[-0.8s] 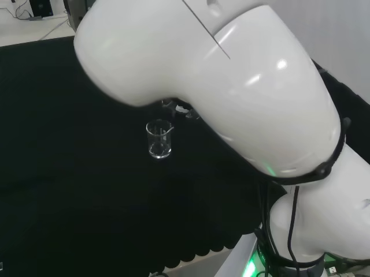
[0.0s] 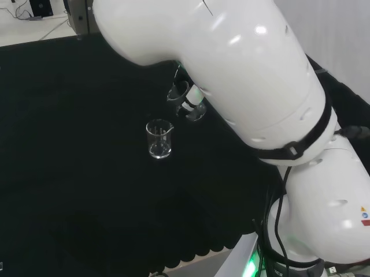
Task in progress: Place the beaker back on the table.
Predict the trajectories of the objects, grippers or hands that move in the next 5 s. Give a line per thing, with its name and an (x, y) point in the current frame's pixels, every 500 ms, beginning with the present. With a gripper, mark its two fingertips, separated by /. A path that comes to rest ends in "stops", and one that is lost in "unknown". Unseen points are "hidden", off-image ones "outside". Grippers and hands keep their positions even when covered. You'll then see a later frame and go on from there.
clear glass beaker: (187, 102) (176, 100) (167, 100) (165, 102) (164, 104) (163, 104) (162, 104) (160, 103) (161, 101) (162, 101) (164, 103)
robot gripper: (180, 112)/(176, 94) (170, 111)/(166, 93) (161, 110)/(159, 93) (159, 111)/(157, 94) (158, 112)/(157, 95) (157, 113)/(156, 95) (155, 113)/(155, 95) (154, 113)/(153, 95) (158, 110)/(154, 93) (163, 106)/(156, 89) (170, 102)/(158, 85)

